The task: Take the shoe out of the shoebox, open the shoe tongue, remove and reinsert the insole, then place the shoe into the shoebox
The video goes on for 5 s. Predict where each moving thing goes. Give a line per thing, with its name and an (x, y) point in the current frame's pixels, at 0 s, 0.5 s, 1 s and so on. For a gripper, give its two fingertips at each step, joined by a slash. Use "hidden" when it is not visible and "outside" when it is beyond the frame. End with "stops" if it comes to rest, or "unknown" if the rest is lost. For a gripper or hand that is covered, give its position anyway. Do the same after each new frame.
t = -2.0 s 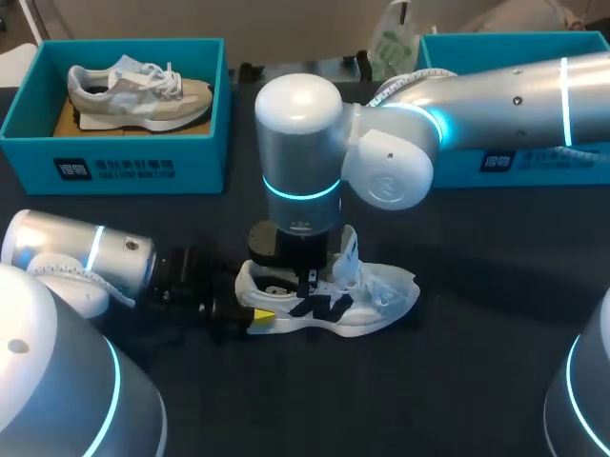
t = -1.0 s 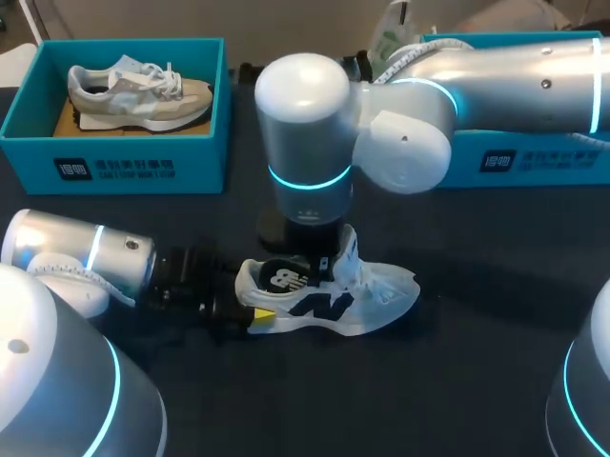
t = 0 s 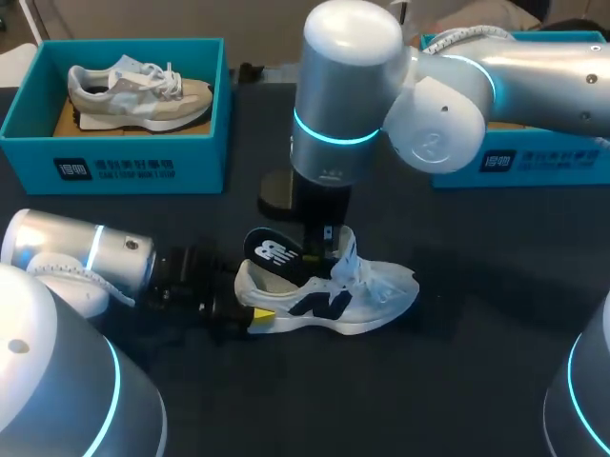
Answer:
black insole with white logo: (314, 273) (306, 270) (299, 268) (299, 268) (299, 268) (299, 268) (299, 268) (299, 268) (299, 268) (299, 268) (296, 263)
robot's right gripper: (310, 259)/(310, 259) (292, 258)/(292, 257) (293, 262)/(291, 243) (295, 272)/(292, 232) (289, 266)/(291, 233) (281, 258)/(282, 231) (278, 268)/(279, 243) (281, 282)/(278, 258) (275, 279)/(271, 266) (275, 276)/(271, 267) (271, 269)/(269, 265)

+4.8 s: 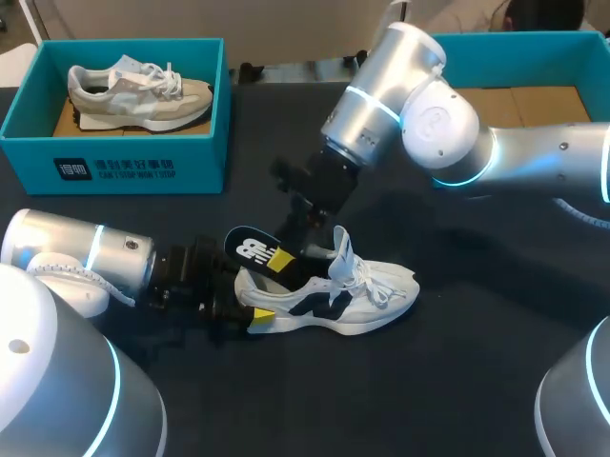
black insole with white logo: (299, 268) (290, 256) (280, 240) (266, 185) (260, 148) (259, 141) (259, 141) (269, 113) (278, 93) (284, 83) (291, 81)
robot's right gripper: (273, 270)/(269, 263) (270, 266)/(269, 266) (249, 228)/(249, 227) (232, 162)/(232, 161) (230, 118)/(230, 117) (232, 118)/(232, 117) (232, 117)/(232, 116) (242, 88)/(242, 87) (260, 47)/(260, 47) (259, 24)/(259, 24) (262, 27)/(262, 27)

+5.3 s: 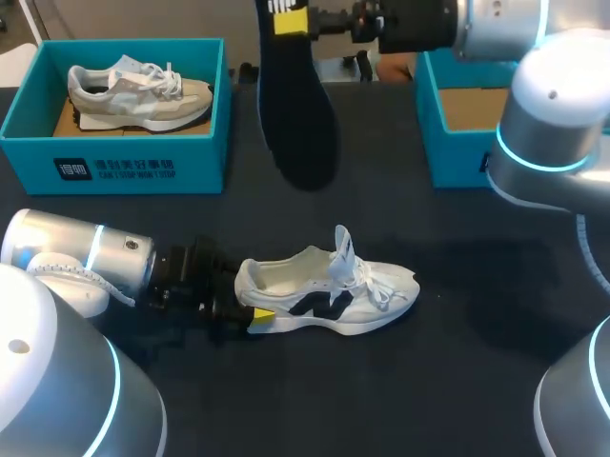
black insole with white logo: (296, 82) (334, 85) (366, 101) (379, 123) (376, 141) (376, 146) stops
robot's left gripper: (273, 282)/(273, 315) (273, 282)/(273, 315) (273, 282)/(273, 315) (273, 282)/(273, 315) (273, 282)/(273, 315) (273, 282)/(273, 315) (272, 281)/(270, 320) (253, 272)/(253, 311) (242, 265)/(239, 305) (248, 248)/(243, 289) (247, 248)/(241, 289)
robot's right gripper: (277, 27)/(277, 28) (317, 24)/(317, 25) (349, 40)/(349, 41) (359, 60)/(359, 61) (357, 84)/(357, 84) (358, 88)/(358, 89) stops

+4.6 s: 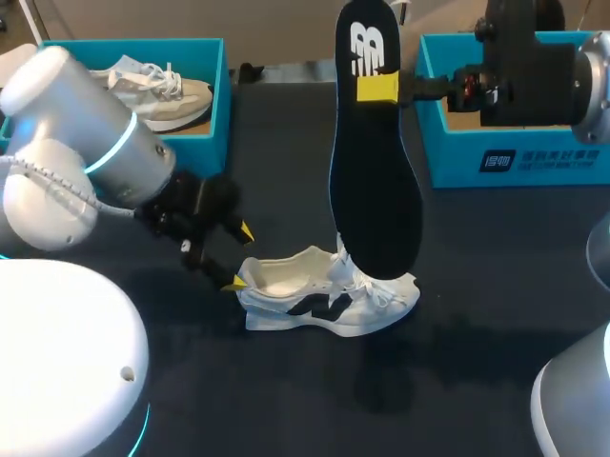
white sneaker with black logo: (327, 294) (327, 294) (327, 294) (327, 294) (327, 294) (327, 294) (327, 294) (327, 294) (328, 294) (325, 291) (317, 287)
robot's left gripper: (248, 245)/(243, 286) (245, 247)/(241, 288) (250, 242)/(246, 284) (256, 246)/(255, 290) (263, 243)/(265, 286) (286, 228)/(289, 269) (306, 246)/(308, 276) (312, 264)/(314, 282) (312, 278)/(313, 283) (313, 277)/(313, 279) (311, 269)/(310, 269)

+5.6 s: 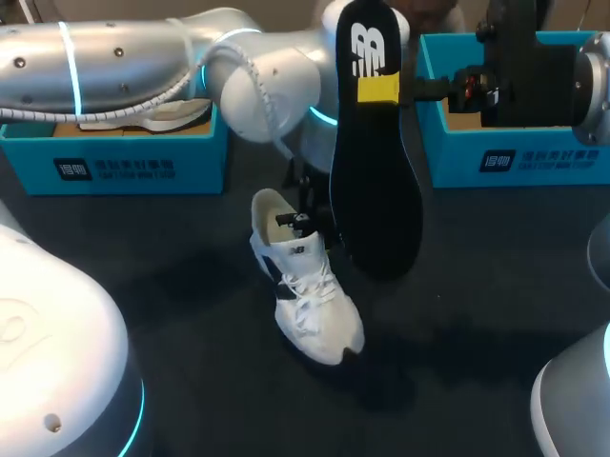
white sneaker with black logo: (306, 281) (308, 282) (321, 288) (334, 296) stops
black insole with white logo: (376, 147) (376, 147) (376, 147) (376, 147) (376, 147) (376, 147) (387, 139) (429, 128) (446, 125) (426, 124) (403, 120)
robot's left gripper: (311, 261)/(309, 261) (313, 263)/(311, 263) (337, 266)/(335, 266) (347, 280)/(345, 280) (358, 281)/(340, 279) (374, 249)/(324, 247) (366, 200)/(313, 207) (348, 177)/(294, 184) (329, 157)/(276, 171) (317, 138)/(271, 162) (300, 125)/(264, 158)
robot's right gripper: (358, 92)/(358, 93) (358, 92)/(358, 93) (358, 92)/(358, 93) (358, 92)/(358, 93) (358, 92)/(358, 93) (358, 92)/(358, 93) (368, 77)/(368, 78) (427, 67)/(427, 68) (450, 63)/(450, 65) (428, 64)/(428, 66) (404, 62)/(404, 63)

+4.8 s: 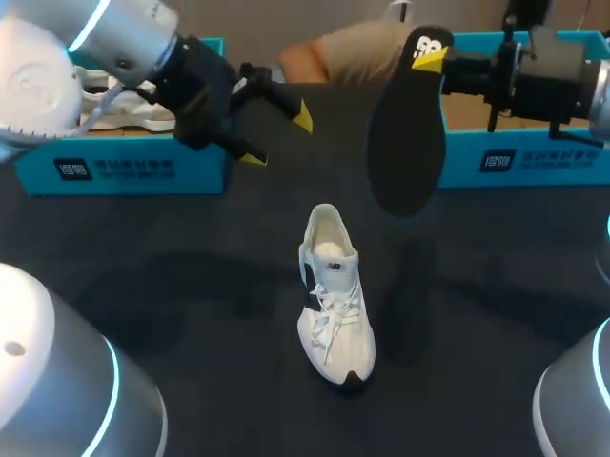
black insole with white logo: (410, 123) (394, 116) (384, 123) (373, 127) (355, 121) (334, 121) (322, 123) (311, 125) (296, 128) (272, 134) (264, 134)
robot's left gripper: (308, 128)/(268, 158) (290, 123)/(260, 157) (288, 128)/(262, 163) (287, 121)/(263, 160) (281, 105)/(268, 152) (295, 104)/(291, 145) (307, 103)/(306, 125) (315, 113)/(315, 116) (295, 120)/(295, 123) (271, 124)/(271, 127) (264, 124)/(264, 127)
robot's right gripper: (413, 67)/(413, 68) (398, 59)/(398, 61) (393, 72)/(393, 74) (375, 79)/(375, 81) (355, 74)/(355, 75) (330, 77)/(330, 79) (315, 80)/(315, 82) (311, 79)/(311, 85) (332, 71)/(333, 114) (366, 82)/(368, 128) (385, 80)/(385, 129)

